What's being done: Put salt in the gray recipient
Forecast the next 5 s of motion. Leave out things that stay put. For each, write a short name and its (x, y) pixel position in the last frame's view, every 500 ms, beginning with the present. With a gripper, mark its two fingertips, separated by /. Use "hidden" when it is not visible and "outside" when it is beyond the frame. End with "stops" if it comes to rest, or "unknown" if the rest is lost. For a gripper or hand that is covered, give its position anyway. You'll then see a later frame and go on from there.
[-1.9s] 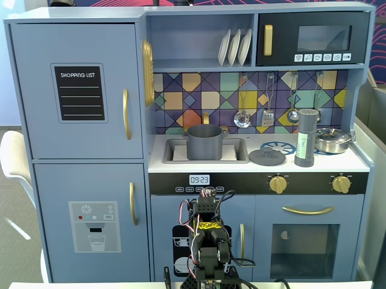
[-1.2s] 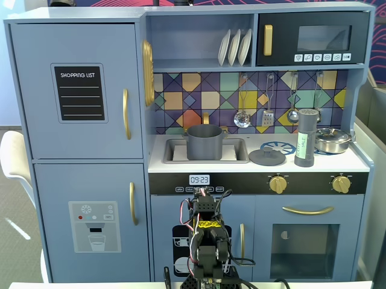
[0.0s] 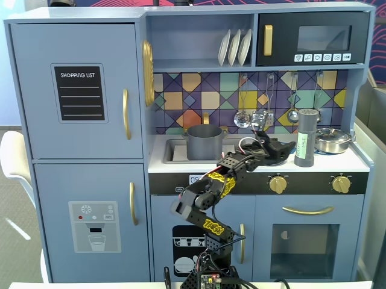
gray salt shaker: (306, 138) (306, 138) (306, 138) (307, 136) (296, 124) (244, 101) (194, 100) (195, 106) (192, 104) (186, 95) (187, 100)
black robot gripper: (296, 143)/(277, 138) (311, 137)/(286, 132) (321, 134)/(297, 130) (320, 129)/(299, 128) (309, 119)/(289, 115) (250, 107)/(239, 92) (194, 109)/(200, 93) (191, 114)/(202, 101) (186, 112)/(201, 101) (179, 103)/(194, 91) (180, 107)/(195, 96)

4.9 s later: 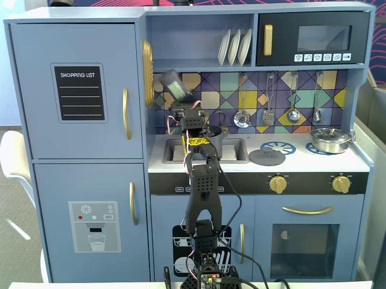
gray salt shaker: (185, 97) (197, 112) (190, 104) (186, 94) (263, 98) (296, 113) (307, 126) (308, 137) (306, 137) stops
black robot gripper: (178, 104)/(193, 93) (190, 119)/(205, 107) (184, 112)/(199, 100) (185, 105)/(196, 89) (271, 103)/(258, 93) (308, 110)/(286, 107) (321, 118)/(297, 118) (322, 131)/(300, 128) (320, 131)/(296, 128) (303, 141)/(280, 136) (252, 167)/(238, 163)

